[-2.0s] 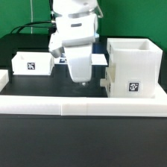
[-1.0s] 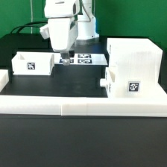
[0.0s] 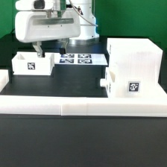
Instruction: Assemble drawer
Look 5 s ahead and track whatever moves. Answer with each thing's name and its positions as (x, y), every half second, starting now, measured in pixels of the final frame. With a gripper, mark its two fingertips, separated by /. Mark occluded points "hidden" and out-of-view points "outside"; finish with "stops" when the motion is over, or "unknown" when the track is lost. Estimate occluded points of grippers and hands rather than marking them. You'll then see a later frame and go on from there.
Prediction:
white drawer with knob: (34, 63) (34, 63) (34, 63) (34, 63) (35, 64) (39, 64) (51, 61) (59, 60) (63, 62) (70, 63) (77, 65)
gripper: (42, 57)/(59, 54) (39, 57)/(61, 56) (38, 64)/(60, 63) (43, 65)/(65, 65) (50, 65)/(56, 65) (52, 65)/(54, 65) (60, 63)/(61, 63) (74, 60)/(75, 60) (72, 62)/(73, 62) (71, 61)/(71, 60) (71, 61)/(71, 60)

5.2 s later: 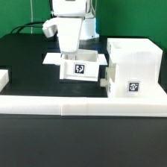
white drawer with knob: (79, 65) (85, 64) (87, 64) (88, 65) (91, 66) (92, 66) (94, 66) (97, 65) (98, 66) (98, 67) (98, 68)
gripper: (71, 62)/(71, 61) (78, 61)/(78, 60) (80, 61)/(80, 60) (80, 62)/(80, 62) (82, 62)/(83, 62) (85, 62)/(85, 62) (85, 62)/(85, 62) (87, 62)/(87, 62) (88, 63)/(88, 62) (89, 64)/(89, 64) (91, 64)/(91, 58)

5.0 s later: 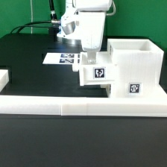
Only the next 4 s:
white drawer with knob: (98, 68) (98, 68) (98, 68) (98, 68) (102, 67) (110, 67) (116, 67) (121, 67) (125, 68)
gripper: (91, 64)/(91, 58) (80, 52)/(79, 44) (73, 52)/(73, 44) (59, 63)/(59, 53) (69, 67)/(70, 56) (79, 67)/(83, 57) (91, 70)/(94, 59) (94, 71)/(97, 60) (96, 72)/(99, 61)

